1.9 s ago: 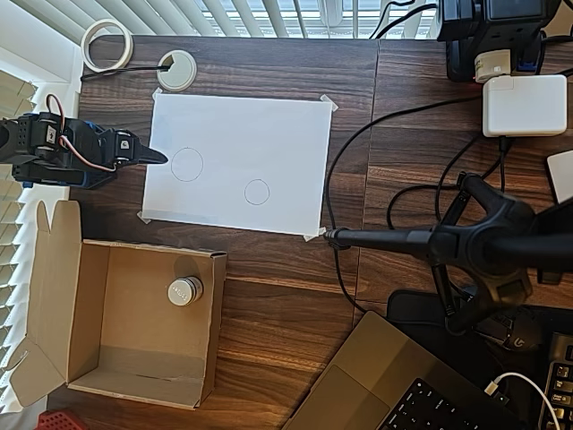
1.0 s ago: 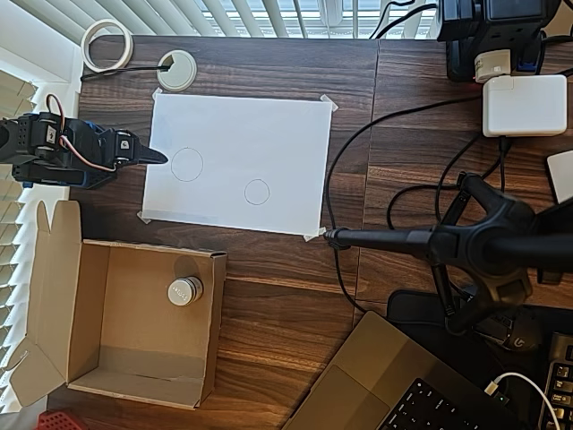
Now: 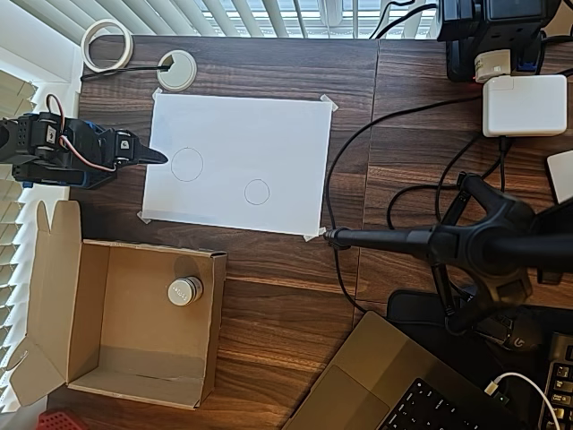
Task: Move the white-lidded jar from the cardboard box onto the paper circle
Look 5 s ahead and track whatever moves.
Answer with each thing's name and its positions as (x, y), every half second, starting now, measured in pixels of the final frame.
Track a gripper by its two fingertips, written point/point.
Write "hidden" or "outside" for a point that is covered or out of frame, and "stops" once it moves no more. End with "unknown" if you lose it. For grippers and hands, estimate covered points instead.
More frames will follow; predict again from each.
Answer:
black robot gripper: (167, 159)/(166, 161) (167, 159)/(166, 161) (176, 157)/(166, 161) (179, 153)/(165, 165) (171, 190)/(154, 207) (168, 240)/(147, 260) (183, 268)/(158, 293) (198, 297)/(168, 326) (209, 286)/(181, 316) (209, 277)/(182, 309) (206, 278)/(180, 308)

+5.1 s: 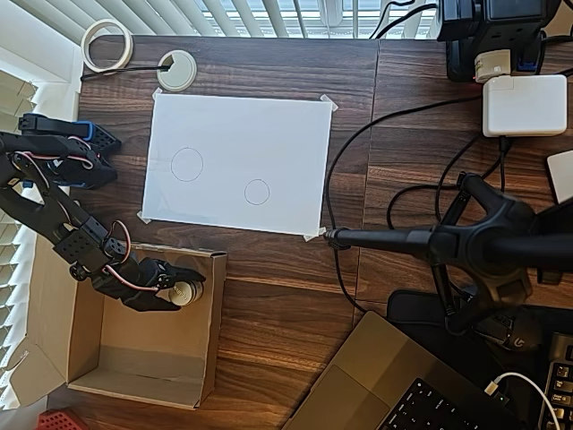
small white-lidded jar: (185, 290) (184, 292) (179, 301) (192, 263) (235, 185) (246, 190) (248, 194) stops
black robot gripper: (206, 279)/(180, 308) (201, 286)/(180, 308) (199, 293)/(175, 319) (210, 248)/(187, 283) (248, 168)/(238, 204) (258, 174)/(250, 206) (260, 178)/(253, 210) (263, 178)/(256, 210) (263, 178)/(256, 210) (262, 175)/(256, 207) (261, 173)/(256, 206)

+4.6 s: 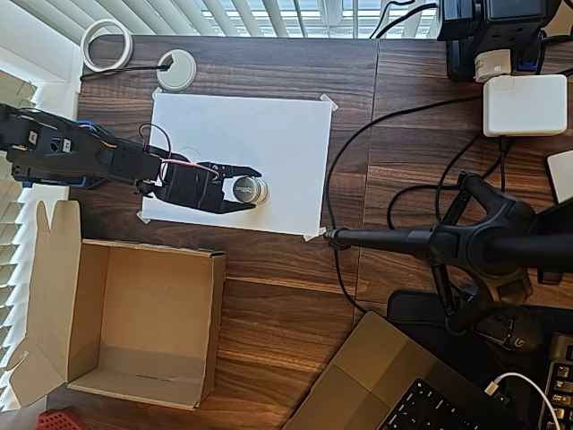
black robot gripper: (261, 175)/(256, 206) (261, 173)/(256, 206) (261, 171)/(256, 206) (245, 159)/(239, 196) (207, 139)/(199, 170) (186, 147)/(180, 161) (167, 159)/(166, 161) stops

